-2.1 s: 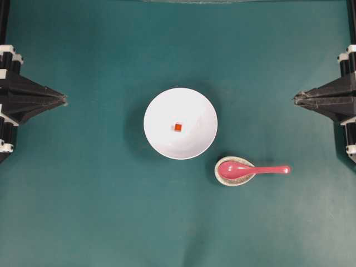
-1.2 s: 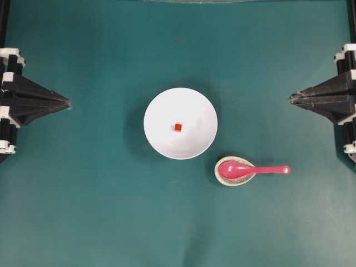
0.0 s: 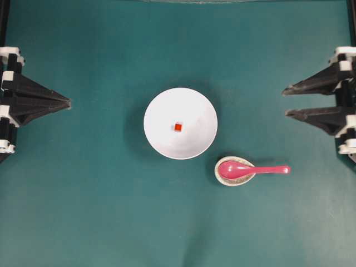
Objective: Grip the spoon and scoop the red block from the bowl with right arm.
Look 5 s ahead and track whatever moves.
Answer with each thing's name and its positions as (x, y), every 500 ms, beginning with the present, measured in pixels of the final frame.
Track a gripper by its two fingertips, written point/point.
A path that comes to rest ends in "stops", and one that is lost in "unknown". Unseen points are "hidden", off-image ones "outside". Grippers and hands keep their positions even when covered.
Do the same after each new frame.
robot's right gripper: (291, 122)/(288, 83) (275, 154)/(271, 121) (267, 177)/(263, 146) (265, 182)/(262, 152) (264, 184)/(261, 155) (263, 184)/(261, 156) (262, 180)/(261, 154) (262, 178)/(262, 156) stops

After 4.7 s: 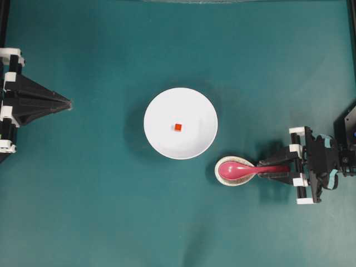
robot's right gripper: (263, 180)/(261, 157) (263, 181)/(261, 158) (262, 182)/(260, 159) (263, 176)/(263, 153) (263, 175)/(263, 149) (263, 176)/(263, 150) (267, 179)/(267, 153) (266, 178)/(266, 152) (266, 180)/(265, 154) (264, 182)/(262, 156) (263, 181)/(262, 155)

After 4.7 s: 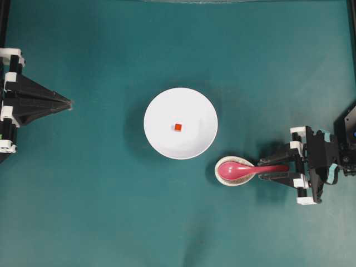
pink spoon: (254, 170) (253, 170) (253, 170) (253, 170) (249, 170) (240, 148) (230, 136) (221, 124) (211, 112) (204, 117) (205, 113)
robot's right gripper: (263, 182)/(262, 155) (263, 181)/(262, 155) (263, 179)/(262, 158) (263, 178)/(262, 159) (261, 179)/(259, 159) (251, 158)/(250, 137) (243, 139)/(242, 116) (235, 130)/(234, 106) (227, 118)/(228, 98) (214, 121)/(216, 101) (214, 117)/(217, 97)

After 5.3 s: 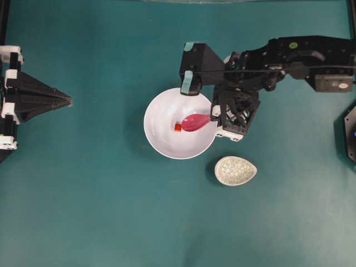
pink spoon: (206, 119) (204, 121) (202, 123) (196, 123) (186, 119) (182, 117) (187, 116) (196, 117) (203, 117) (202, 115) (200, 112)
small red block: (178, 127) (177, 127) (176, 127) (170, 125) (161, 121) (158, 118) (162, 117) (171, 116) (179, 115) (177, 113) (173, 111)
robot's right gripper: (213, 124)/(216, 105) (210, 128)/(213, 109) (210, 129)/(213, 110) (201, 127)/(205, 109) (187, 123)/(191, 105) (181, 121)/(186, 103) (193, 121)/(199, 103) (202, 124)/(207, 105) (211, 125)/(215, 106) (210, 123)/(214, 105) (204, 119)/(208, 99)

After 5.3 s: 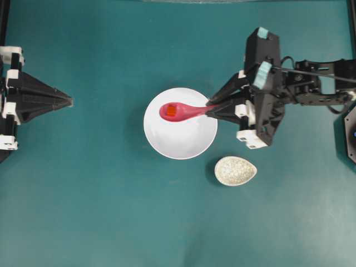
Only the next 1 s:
pink spoon: (199, 111) (208, 104) (208, 103)
small red block: (171, 110) (178, 104) (177, 102)
robot's right gripper: (208, 119)/(211, 98) (220, 113)/(223, 91) (219, 112)/(221, 89)

